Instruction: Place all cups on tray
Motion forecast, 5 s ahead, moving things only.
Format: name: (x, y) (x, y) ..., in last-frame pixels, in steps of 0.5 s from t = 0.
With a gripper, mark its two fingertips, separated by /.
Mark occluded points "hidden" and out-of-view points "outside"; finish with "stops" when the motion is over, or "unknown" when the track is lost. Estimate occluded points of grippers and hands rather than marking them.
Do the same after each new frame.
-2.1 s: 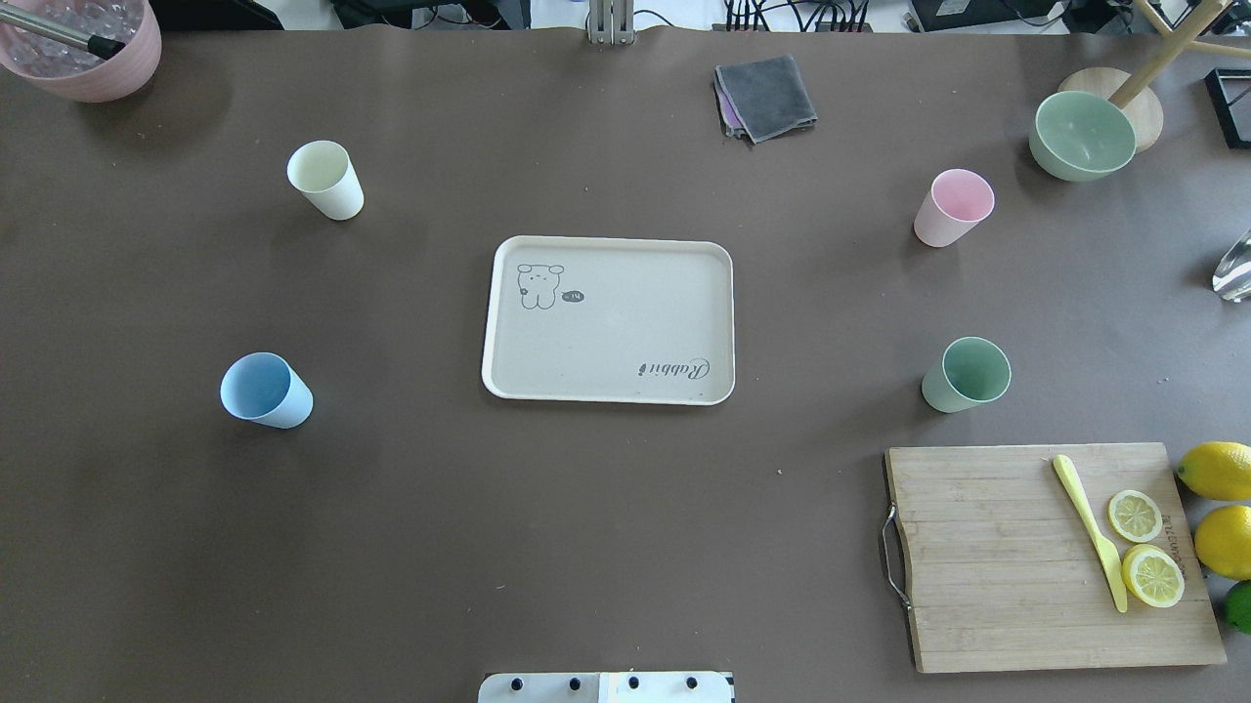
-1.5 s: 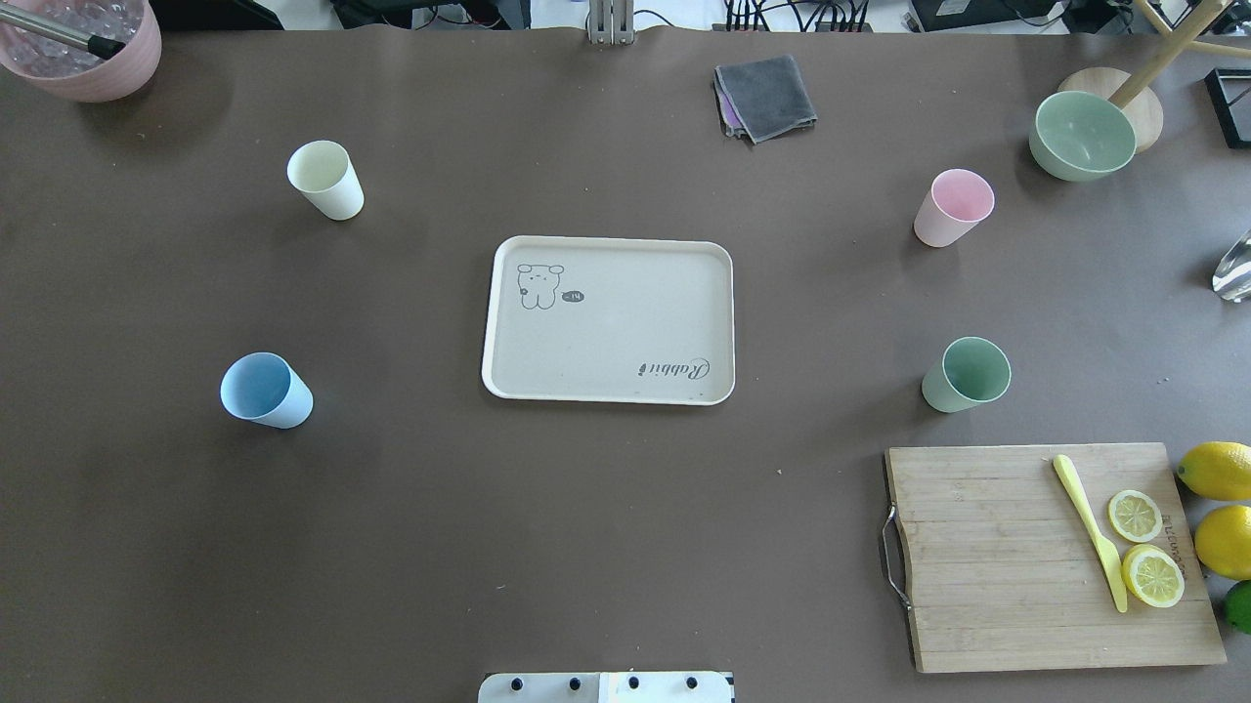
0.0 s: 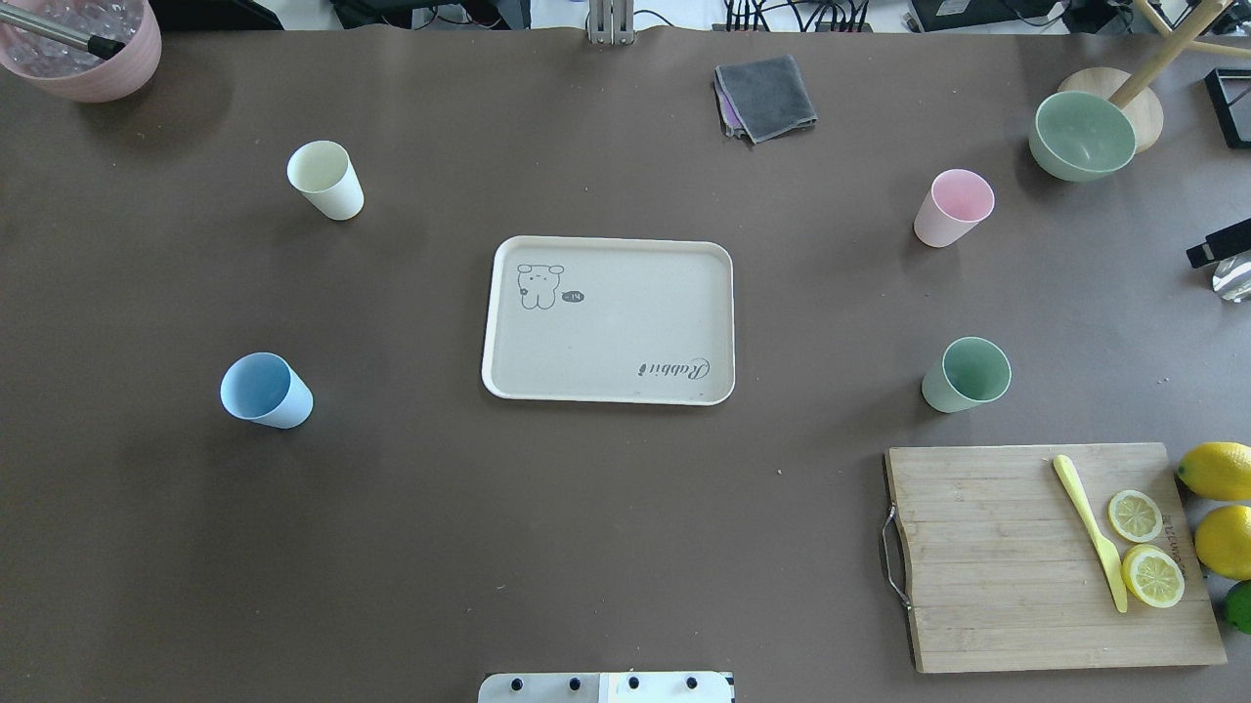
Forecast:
green cup: (966, 375) (966, 375) (966, 375) (966, 375) (926, 357) (883, 336) (835, 325) (782, 327) (728, 329) (704, 331) (702, 332)
blue cup: (266, 391) (266, 391) (266, 391) (266, 391) (266, 391) (266, 391) (267, 390) (269, 387) (271, 384) (321, 372) (406, 354)
robot's left gripper: outside outside outside outside outside outside/(72, 311) (125, 369)/(195, 368) (196, 373)/(260, 373) (219, 380)/(243, 380) (257, 372)/(259, 372) (389, 313)/(391, 313)
robot's right gripper: (1207, 257)/outside (1051, 310)/(1111, 298) (995, 348)/(1052, 336) (978, 367)/(1029, 354) (980, 372)/(993, 368) (920, 338)/(921, 338) (811, 311)/(813, 311) (761, 319)/(763, 319) (739, 328)/(741, 328) (728, 327)/(730, 328) (713, 318)/(749, 319)

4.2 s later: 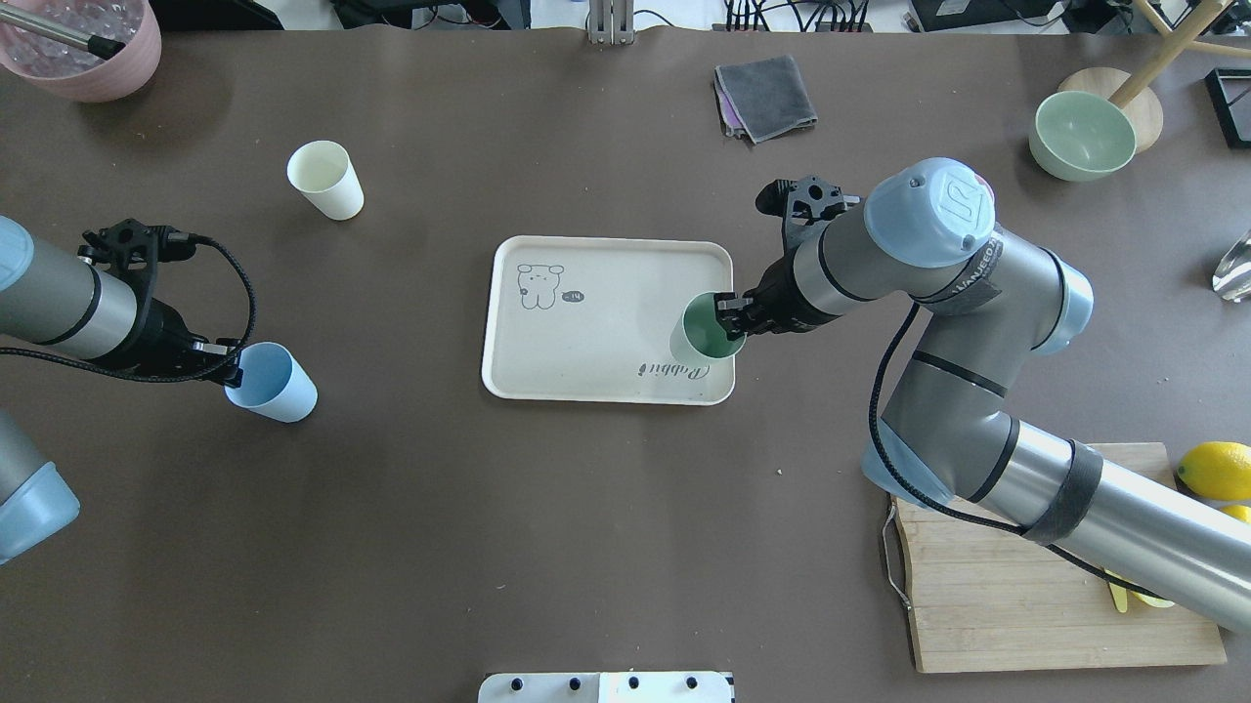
blue cup: (272, 383) (357, 364) (441, 346) (526, 328) stops
pink cup: hidden hidden hidden (954, 207) (954, 207) (954, 207) (952, 207) (939, 210) (833, 217) (734, 242) (699, 263)
robot's left gripper: (233, 380)/(236, 380) (303, 350)/(304, 350) (444, 304)/(445, 304) (506, 324)/(510, 324) (429, 279)/(497, 275) (368, 246)/(445, 247) (278, 205)/(355, 215) (220, 183)/(296, 194) (226, 168)/(298, 174) (242, 158)/(309, 162) (290, 182)/(316, 183)
robot's right gripper: (734, 329)/(736, 329) (726, 326)/(730, 326) (724, 295)/(782, 299) (836, 227)/(901, 233) (918, 197)/(982, 204) (948, 189)/(1012, 196) (955, 209)/(1011, 215) (960, 217)/(965, 218) (855, 210)/(858, 210) (754, 252)/(757, 252) (716, 275)/(728, 277)

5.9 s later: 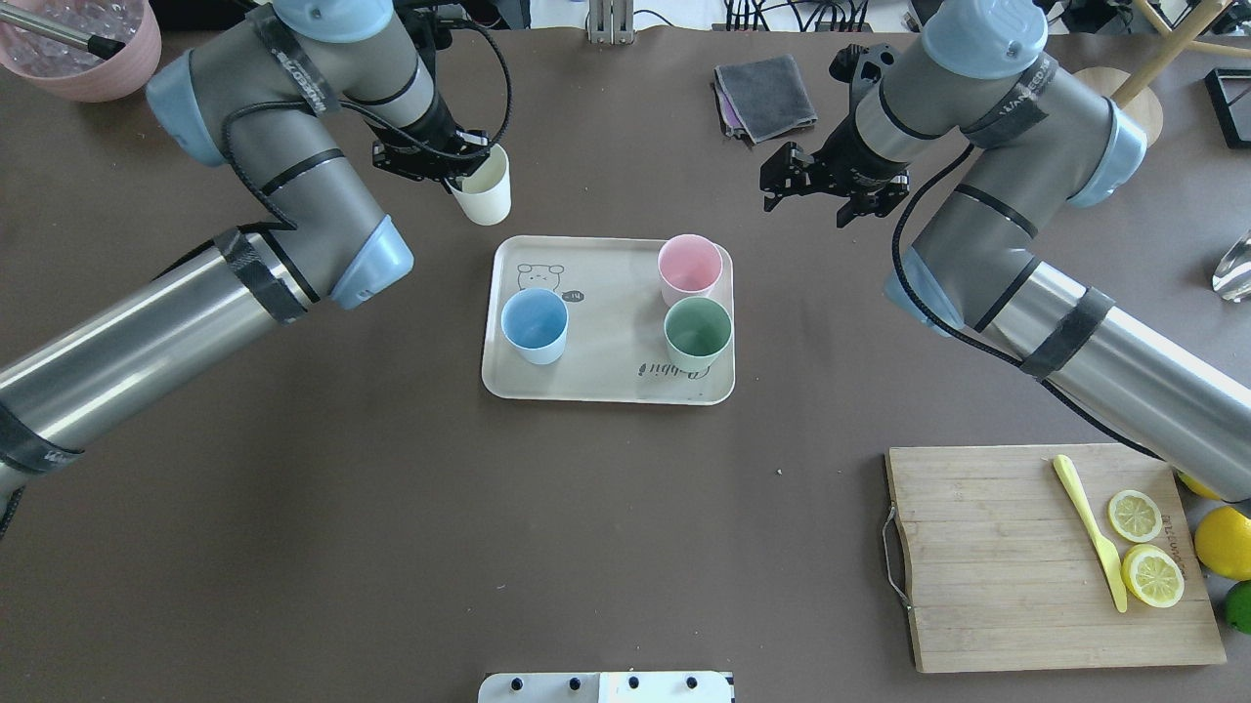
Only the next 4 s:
cream cup: (479, 184) (554, 256) stops
robot's left gripper: (455, 192)/(457, 191) (518, 256)/(538, 255) (390, 190)/(456, 192) (152, 144)/(228, 161) outside outside outside outside outside
robot's right gripper: (771, 205)/(837, 219) (833, 194)/(898, 204) (860, 176)/(925, 188) (980, 167)/(1044, 171) (1155, 161)/(1219, 162) (1208, 174)/outside (1246, 190)/outside outside outside

